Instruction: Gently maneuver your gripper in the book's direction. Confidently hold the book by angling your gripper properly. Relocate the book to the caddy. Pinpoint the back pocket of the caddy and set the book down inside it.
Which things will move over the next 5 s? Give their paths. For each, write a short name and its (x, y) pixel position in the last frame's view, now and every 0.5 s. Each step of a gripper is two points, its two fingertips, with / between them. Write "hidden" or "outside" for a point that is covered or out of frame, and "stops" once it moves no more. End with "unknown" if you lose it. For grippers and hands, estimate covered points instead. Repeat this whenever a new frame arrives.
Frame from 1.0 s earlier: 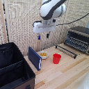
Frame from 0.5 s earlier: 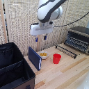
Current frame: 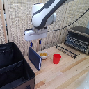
dark blue book: (35, 58) (35, 58) (35, 58) (34, 58) (35, 58) (33, 55) (32, 48) (32, 41) (33, 35) (32, 31) (31, 29)
gripper: (40, 44)/(32, 45) (38, 48)/(31, 50) (37, 54)/(30, 55) (37, 54)/(30, 56) (35, 55)/(32, 55) (34, 53)/(32, 53) (32, 44)/(30, 44) (34, 34)/(32, 34) (35, 31)/(33, 30) (36, 27)/(34, 27) (35, 25)/(33, 25)

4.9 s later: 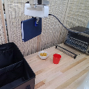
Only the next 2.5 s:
dark blue book: (32, 29) (28, 31) (21, 33) (13, 36) (5, 41) (1, 46)
gripper: (35, 25)/(34, 25) (32, 27)/(30, 26) (26, 28)/(24, 28) (18, 30)/(17, 30) (10, 35)/(8, 34) (2, 42)/(1, 41)

